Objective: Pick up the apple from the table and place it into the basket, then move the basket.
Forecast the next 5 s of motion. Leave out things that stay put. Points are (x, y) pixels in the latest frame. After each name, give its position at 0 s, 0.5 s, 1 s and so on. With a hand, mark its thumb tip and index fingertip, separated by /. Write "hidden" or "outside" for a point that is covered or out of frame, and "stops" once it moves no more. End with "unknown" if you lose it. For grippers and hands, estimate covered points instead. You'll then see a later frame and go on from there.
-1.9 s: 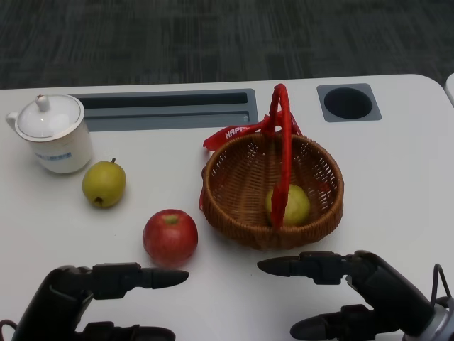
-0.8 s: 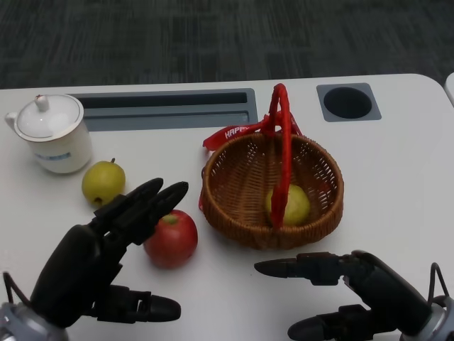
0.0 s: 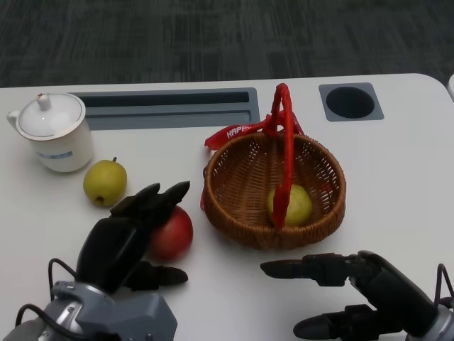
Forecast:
red apple: (165, 233) (174, 231) (173, 231) (146, 200) (185, 173) (233, 165) (242, 168) (256, 174) (245, 186) stops
yellow-green pear: (288, 205) (288, 205) (288, 205) (288, 205) (288, 205) (288, 205) (288, 205) (299, 200) (289, 204) stops
left robot hand: (186, 277)/(189, 184) (197, 268)/(196, 186) (197, 263)/(195, 190) (173, 232)/(169, 160) (212, 212)/(210, 130) (256, 208)/(262, 124) (266, 209)/(273, 130) (269, 203)/(268, 109) (261, 204)/(260, 88) (202, 223)/(199, 121) (189, 249)/(191, 157)
right robot hand: (295, 330)/(262, 267) (296, 333)/(263, 272) (295, 333)/(262, 275) (295, 330)/(262, 273) (292, 330)/(260, 274) (291, 337)/(259, 281) (291, 340)/(261, 284) (293, 340)/(263, 285) (320, 325)/(289, 268) (366, 264)/(329, 213) (371, 224)/(325, 183)

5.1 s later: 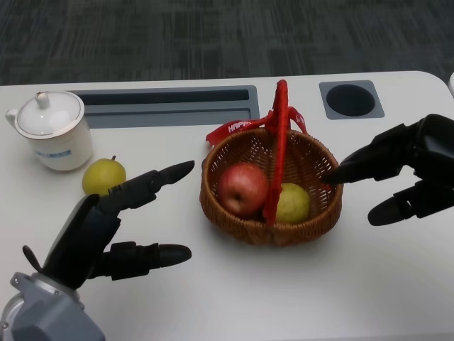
red apple: (243, 189) (243, 189) (243, 189) (242, 187) (241, 183) (246, 181) (256, 167) (268, 147) (292, 127) (337, 112) (368, 107)
wicker basket with red handle: (270, 179) (270, 179) (270, 179) (271, 179) (271, 178) (275, 174) (283, 161) (293, 142) (316, 125) (357, 115) (384, 112)
yellow-green pear: (287, 205) (287, 205) (287, 205) (288, 204) (290, 201) (290, 199) (296, 185) (305, 165) (327, 152) (356, 145) (372, 140)
left robot hand: (189, 254)/(193, 163) (197, 259)/(201, 171) (204, 265)/(209, 179) (210, 267)/(214, 183) (213, 265)/(214, 182) (208, 261)/(207, 179) (203, 265)/(200, 181) (199, 272)/(192, 188) (181, 306)/(177, 228) (157, 340)/(160, 295) (152, 340)/(158, 323)
right robot hand: (370, 217)/(322, 178) (365, 221)/(317, 189) (361, 224)/(313, 200) (352, 228)/(301, 206) (337, 232)/(278, 205) (328, 233)/(270, 205) (324, 224)/(274, 191) (323, 207)/(285, 167) (337, 188)/(304, 148) (364, 174)/(339, 134) (382, 170)/(362, 127)

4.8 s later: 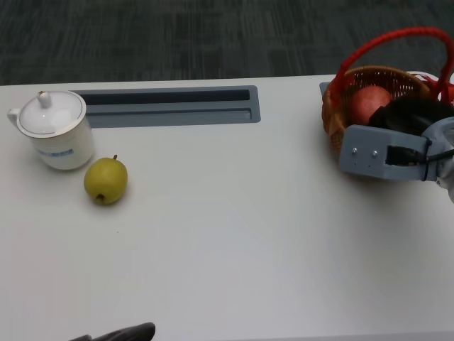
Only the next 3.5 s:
left robot hand: (148, 340)/(153, 327) (157, 340)/(165, 315) (177, 340)/(187, 297) (181, 334)/(186, 271) (177, 305)/(182, 237) (173, 286)/(180, 219) (171, 290)/(179, 220) (169, 296)/(177, 222)
right robot hand: (384, 169)/(366, 127) (379, 173)/(355, 126) (383, 169)/(365, 102) (379, 171)/(355, 89) (345, 213)/(316, 131) (313, 248)/(284, 175) (297, 273)/(266, 200) (287, 293)/(253, 216)

